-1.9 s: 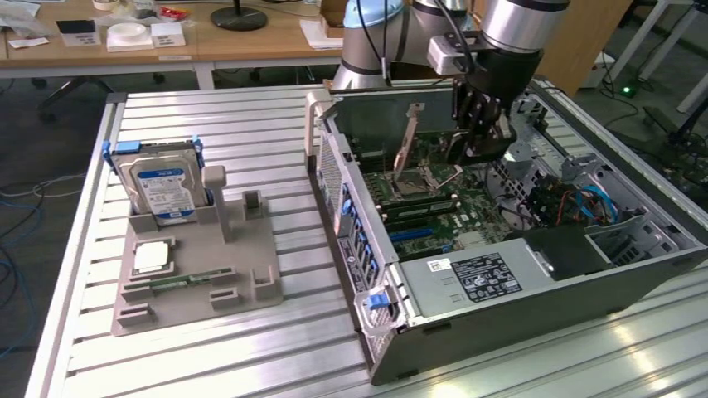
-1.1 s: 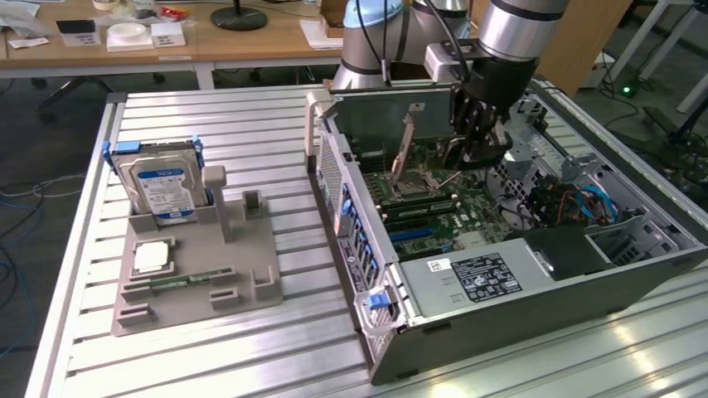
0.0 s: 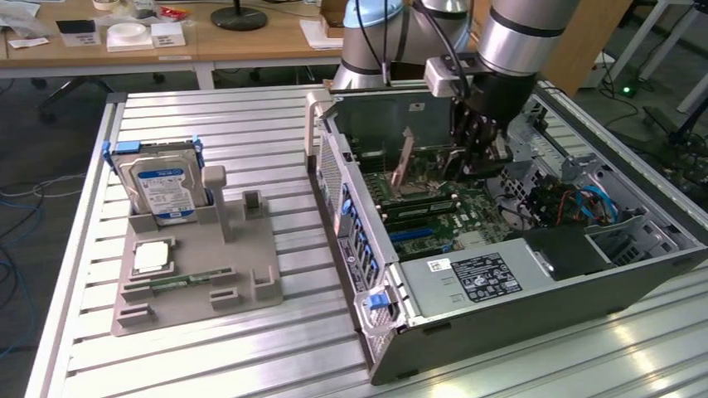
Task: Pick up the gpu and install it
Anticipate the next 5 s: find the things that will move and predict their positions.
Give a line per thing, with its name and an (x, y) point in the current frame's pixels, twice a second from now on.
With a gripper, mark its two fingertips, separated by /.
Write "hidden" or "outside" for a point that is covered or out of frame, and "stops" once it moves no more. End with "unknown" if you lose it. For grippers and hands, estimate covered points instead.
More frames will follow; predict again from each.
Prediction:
graphics card with metal bracket: (448, 167) (447, 171) (446, 175) (444, 179) (442, 184) (440, 186) (439, 187) (437, 188) (436, 190) (434, 192) (432, 194)
gripper: (455, 170)/(460, 180) (455, 175)/(460, 184) (453, 177)/(458, 187) (452, 180)/(457, 190) (449, 185)/(454, 194) (446, 187)/(451, 197) (444, 188)/(449, 197) (443, 189)/(448, 198) (442, 191)/(447, 200) (442, 192)/(446, 202) (437, 196)/(441, 205)

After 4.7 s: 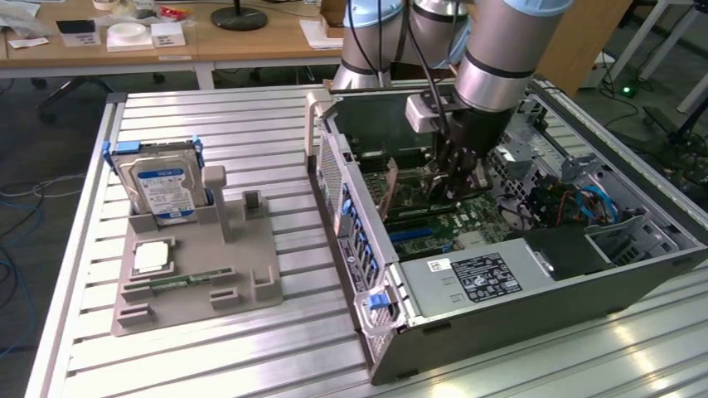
graphics card with metal bracket: (434, 192) (431, 196) (428, 199) (426, 203) (425, 204) (424, 206) (423, 207) (421, 209) stops
gripper: (440, 193)/(444, 203) (436, 197)/(441, 207) (434, 201)/(439, 210) (430, 205)/(434, 214) (428, 207)/(433, 216) (425, 209)/(429, 218) (425, 211)/(430, 220) (424, 213)/(429, 222) stops

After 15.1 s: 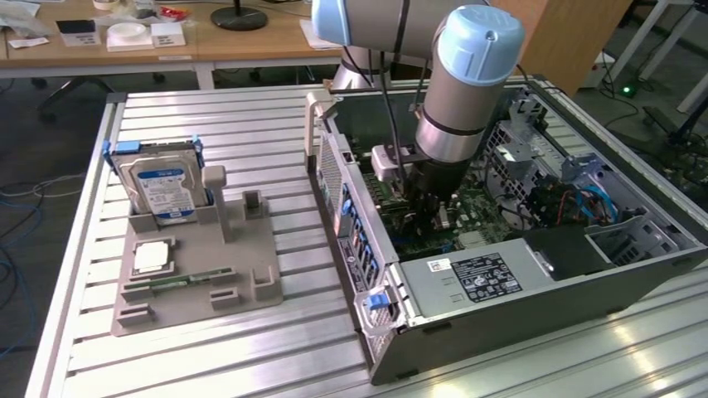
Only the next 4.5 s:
gripper: (411, 230)/(415, 239) (411, 230)/(415, 239) (411, 228)/(416, 239) (413, 221)/(419, 234) (417, 213)/(423, 226) (420, 204)/(426, 217) (422, 199)/(429, 212) (425, 203)/(427, 207) stops

